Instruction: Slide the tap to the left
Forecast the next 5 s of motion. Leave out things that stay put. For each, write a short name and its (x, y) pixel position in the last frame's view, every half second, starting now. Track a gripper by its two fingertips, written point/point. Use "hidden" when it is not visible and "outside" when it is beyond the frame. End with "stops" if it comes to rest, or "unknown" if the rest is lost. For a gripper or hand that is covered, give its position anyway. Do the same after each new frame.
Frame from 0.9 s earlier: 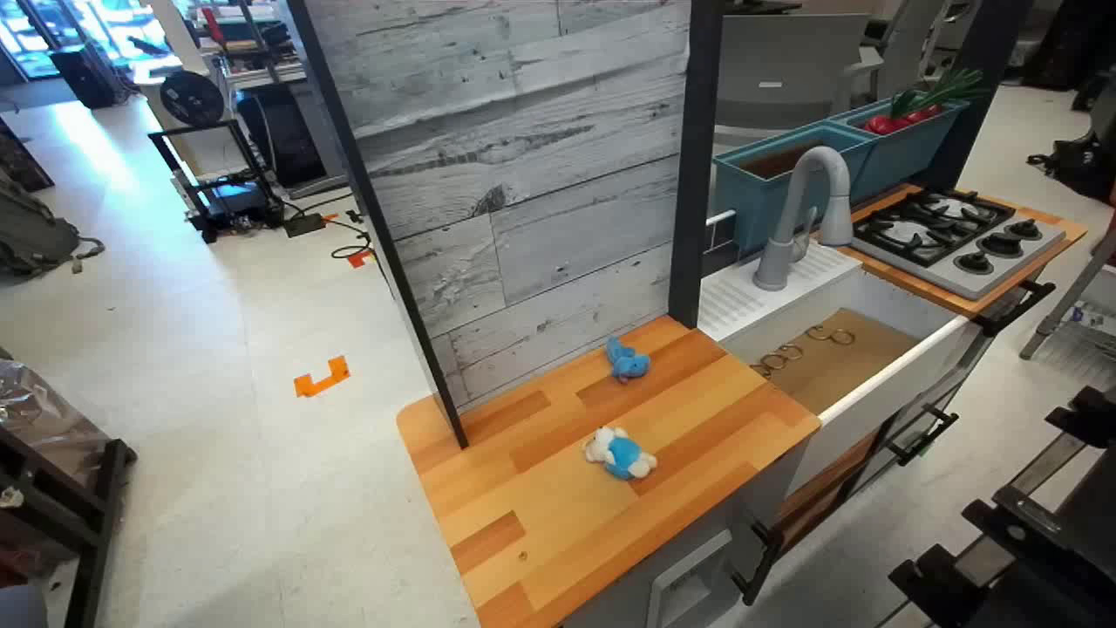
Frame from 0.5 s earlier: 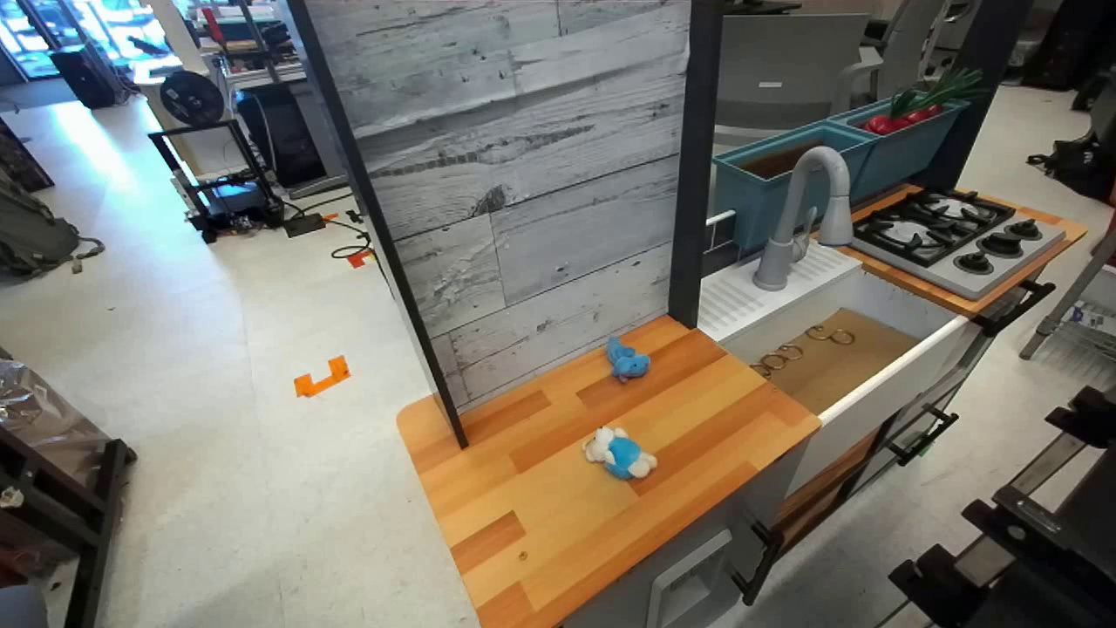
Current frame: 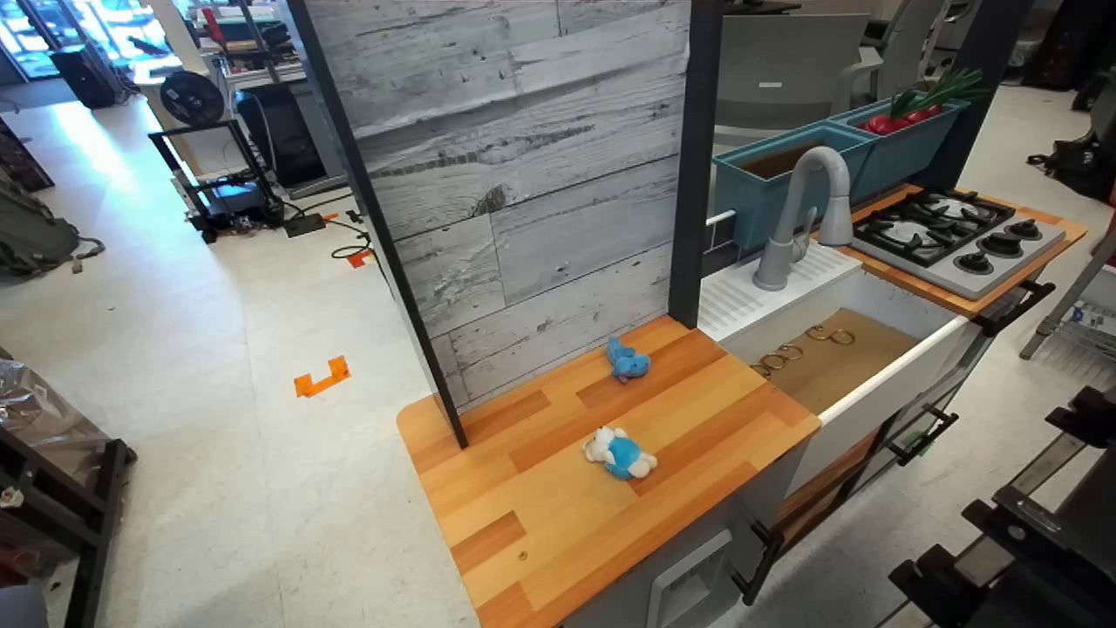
gripper: outside outside outside (1072, 165)/(1017, 214) (938, 211)/(881, 247) (858, 253)/(809, 290) (844, 258)/(799, 301) (840, 259)/(797, 307) (814, 264)/(770, 312) (742, 245)/(701, 293) (728, 238)/(688, 286)

